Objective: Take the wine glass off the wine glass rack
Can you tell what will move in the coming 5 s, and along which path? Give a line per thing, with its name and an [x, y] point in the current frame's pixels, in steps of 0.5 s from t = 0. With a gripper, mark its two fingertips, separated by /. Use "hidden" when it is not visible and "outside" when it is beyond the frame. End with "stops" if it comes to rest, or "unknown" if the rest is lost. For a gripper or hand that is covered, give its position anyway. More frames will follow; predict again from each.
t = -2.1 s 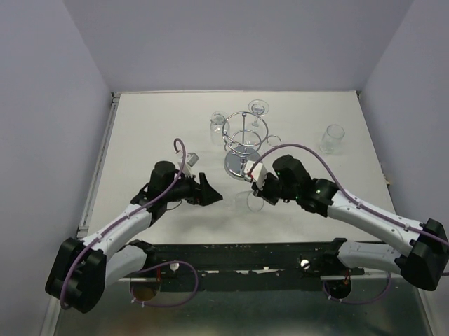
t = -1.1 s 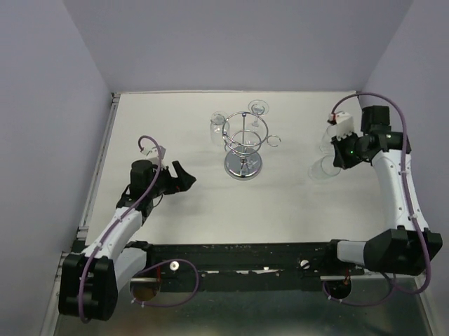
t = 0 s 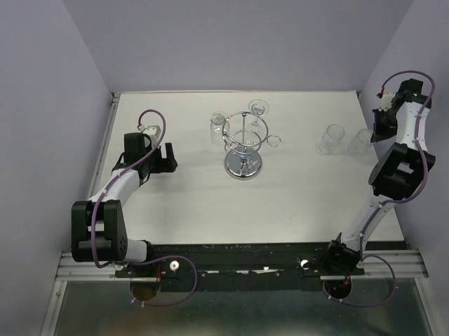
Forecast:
clear wine glass: [359, 143] [350, 140] stops
robot's left gripper: [157, 164]/[177, 164] [158, 163]/[177, 163] [160, 163]/[180, 164] [171, 155]/[189, 157] [180, 122]/[196, 134] [193, 123]/[204, 138] [207, 124]/[217, 142] [216, 123]/[225, 140] [217, 122]/[226, 138] [218, 122]/[226, 137] [220, 124]/[227, 138]
robot's right gripper: [372, 141]/[372, 141] [360, 137]/[360, 137] [355, 138]/[366, 138] [359, 128]/[374, 127] [336, 110]/[356, 109] [300, 105]/[322, 86] [291, 112]/[311, 94] [290, 115]/[310, 98] [289, 115]/[309, 98] [288, 120]/[307, 103] [288, 121]/[308, 105]

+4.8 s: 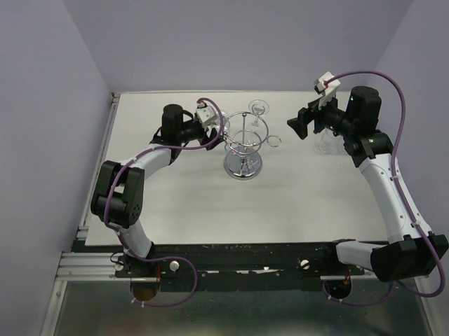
clear wine glass: [220, 127] [220, 127] [215, 126] [208, 126] [191, 132] [188, 147] [191, 163] [191, 173] [187, 175] [183, 175] [179, 176]
robot's left gripper: [219, 124]/[227, 138] [219, 124]/[227, 137] [215, 121]/[223, 135] [207, 122]/[216, 135] [190, 132]/[202, 136] [184, 154]/[195, 155] [195, 174]/[202, 166] [197, 180]/[199, 166] [197, 184]/[198, 168] [194, 183]/[193, 167] [190, 181]/[189, 166]
robot's right gripper: [288, 121]/[307, 105] [288, 123]/[307, 107] [288, 124]/[307, 108] [288, 123]/[307, 108] [286, 122]/[305, 106] [268, 140]/[280, 116] [245, 180]/[243, 155] [222, 189]/[222, 169] [203, 184]/[209, 169] [198, 181]/[205, 167] [193, 172]/[196, 166]

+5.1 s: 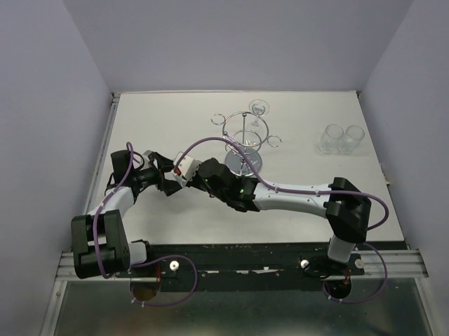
clear wine glass: [178, 176] [178, 175] [187, 176] [241, 203] [298, 196] [340, 171] [358, 162] [359, 159] [356, 158] stops
robot's left gripper: [189, 181]/[188, 165] [185, 185]/[183, 164] [172, 186]/[170, 165] [160, 182]/[163, 162] [145, 177]/[154, 160] [143, 179]/[153, 162] [144, 180]/[154, 163] [146, 186]/[157, 169] stops
robot's right gripper: [192, 170]/[193, 168] [191, 167]/[191, 167] [201, 171]/[201, 171] [257, 202]/[257, 202] [310, 184]/[310, 184] [361, 170]/[361, 170] [372, 161]/[372, 161] [371, 156]/[371, 156] [369, 155]/[369, 155] stops

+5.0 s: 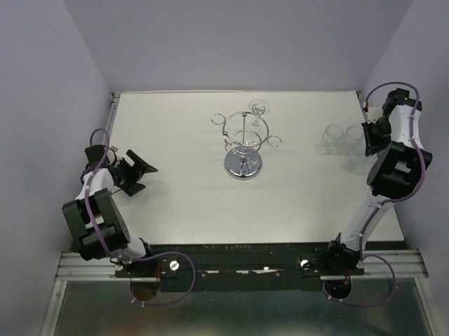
clear wine glass: [257, 121] [257, 121] [257, 121] [257, 121] [257, 121] [259, 122] [263, 123] [266, 125] stops
robot's left gripper: [145, 186]/[156, 169] [147, 183]/[157, 167] [154, 160]/[169, 152] [180, 141]/[196, 155] [191, 131]/[207, 146] [196, 117]/[213, 129] [196, 101]/[214, 113] [199, 96]/[217, 108] [197, 94]/[215, 106] [165, 118]/[187, 124] [153, 126]/[174, 129]
robot's right gripper: [366, 155]/[369, 155] [367, 148]/[378, 147] [337, 125]/[360, 117] [296, 121]/[313, 111] [274, 127]/[289, 116] [273, 139]/[288, 127] [270, 148]/[284, 135] [268, 151]/[283, 139] [271, 152]/[288, 140] [286, 133]/[301, 121] [275, 141]/[284, 125]

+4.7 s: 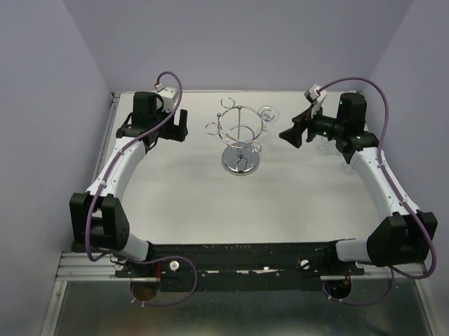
clear wine glass: [266, 125] [266, 125] [266, 125] [266, 125] [266, 124] [267, 122] [269, 119] [270, 116] [271, 110] [275, 106] [286, 107]
robot's left gripper: [165, 126]/[186, 132] [152, 125]/[173, 129] [154, 130]/[174, 137] [153, 133]/[174, 141] [156, 133]/[176, 141] [158, 132]/[178, 141] [158, 132]/[178, 140] [163, 132]/[183, 141] [167, 132]/[186, 142] [167, 133]/[186, 143] [162, 124]/[183, 134]
robot's right gripper: [280, 134]/[292, 120] [272, 136]/[280, 121] [267, 130]/[273, 118] [262, 124]/[265, 116] [262, 123]/[263, 121] [264, 121]/[265, 120] [267, 116]/[268, 115] [269, 112]/[270, 111] [266, 105]/[267, 104] [271, 100]/[272, 99] [284, 98]/[285, 97]

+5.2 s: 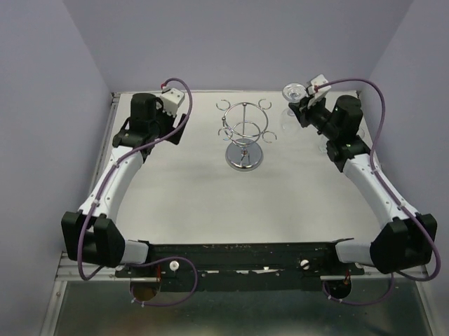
clear wine glass: [291, 109] [283, 170] [274, 215] [275, 235] [273, 234] [273, 234] [272, 233] [264, 234] [247, 223] [243, 214] [241, 205]
robot's left gripper: [160, 119]/[182, 131] [187, 145]/[200, 167] [227, 175]/[228, 197] [258, 200]/[256, 215] [266, 194]/[266, 205] [268, 196]/[268, 202] [267, 199]/[267, 200] [259, 204]/[259, 204] [227, 202]/[227, 202] [219, 206]/[219, 206] [219, 204]/[219, 204]
robot's right gripper: [290, 104]/[291, 103] [278, 166]/[278, 165] [270, 202]/[270, 202] [271, 216]/[271, 216] [270, 215]/[270, 215] [270, 215]/[270, 215] [270, 214]/[270, 214] [267, 211]/[274, 211] [269, 198]/[280, 193] [276, 184]/[286, 166] [276, 205]/[274, 178]

